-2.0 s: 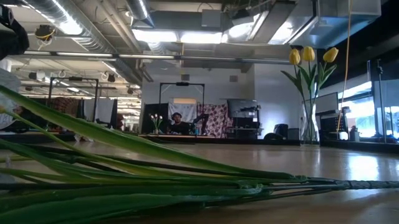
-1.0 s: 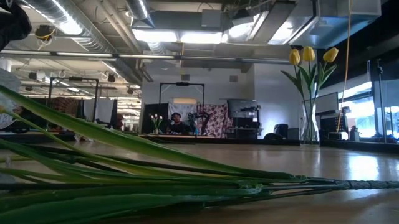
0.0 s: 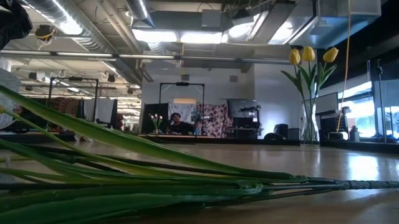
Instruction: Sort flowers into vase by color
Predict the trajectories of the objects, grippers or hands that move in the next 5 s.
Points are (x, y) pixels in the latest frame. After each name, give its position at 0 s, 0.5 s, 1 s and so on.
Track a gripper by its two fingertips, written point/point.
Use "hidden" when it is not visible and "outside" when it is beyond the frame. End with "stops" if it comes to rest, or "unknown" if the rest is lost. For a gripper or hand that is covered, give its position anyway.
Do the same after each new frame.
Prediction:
robot's left gripper: outside outside outside outside outside outside outside (87, 7)/outside (127, 55)/(135, 52) (133, 118)/(139, 116) (134, 137)/(137, 135)
robot's right gripper: outside outside outside outside outside outside outside outside outside outside (262, 2)/(269, 7)

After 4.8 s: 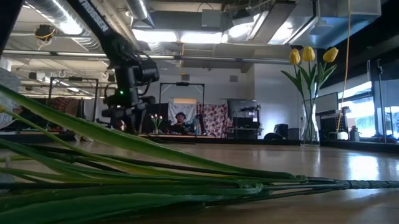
robot's left gripper: (132, 132)/(137, 130) (130, 142)/(134, 140) (147, 124)/(147, 124) (144, 36)/(144, 36) outside outside outside outside outside outside outside
robot's right gripper: outside (263, 12)/(268, 15) (273, 9)/(271, 14) (277, 0)/(271, 6) outside outside outside outside outside outside outside/(268, 0)

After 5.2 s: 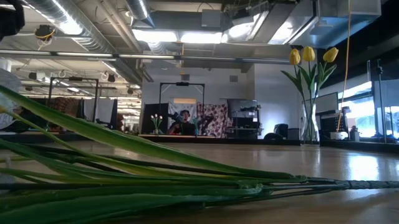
robot's right gripper: (270, 2)/(270, 2) (273, 8)/(273, 9) (273, 11)/(273, 11) (275, 14)/(276, 15) (277, 16)/(277, 16) (276, 15)/(276, 15) (276, 15)/(276, 15) (276, 15)/(276, 15) (276, 14)/(276, 15) (276, 15)/(277, 18) (276, 14)/(277, 18)

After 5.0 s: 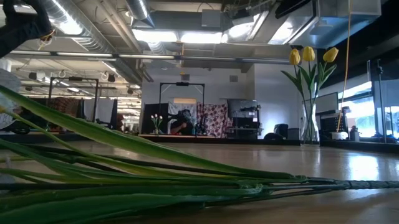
robot's right gripper: (276, 14)/(277, 18) (276, 14)/(277, 18) (276, 14)/(277, 18) (279, 17)/(279, 20) stops

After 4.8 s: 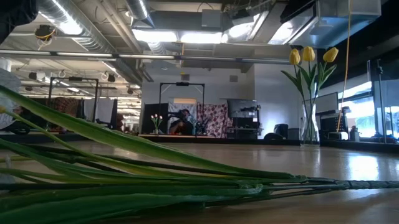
robot's right gripper: (281, 19)/(282, 23) (281, 19)/(282, 23) (280, 17)/(281, 22) (278, 15)/(279, 18) (278, 15)/(279, 19) (274, 12)/(277, 19) (251, 8)/(253, 14) outside outside outside outside

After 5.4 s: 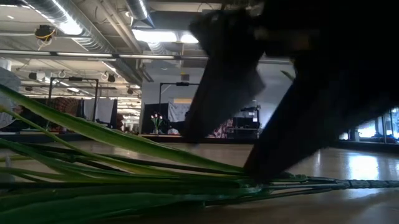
artificial flower bunch with long green leaves: (143, 171) (162, 74) hidden hidden hidden hidden hidden hidden hidden hidden hidden
robot's right gripper: (232, 156)/(182, 128) (176, 140)/(174, 139) outside outside outside outside outside outside outside outside outside

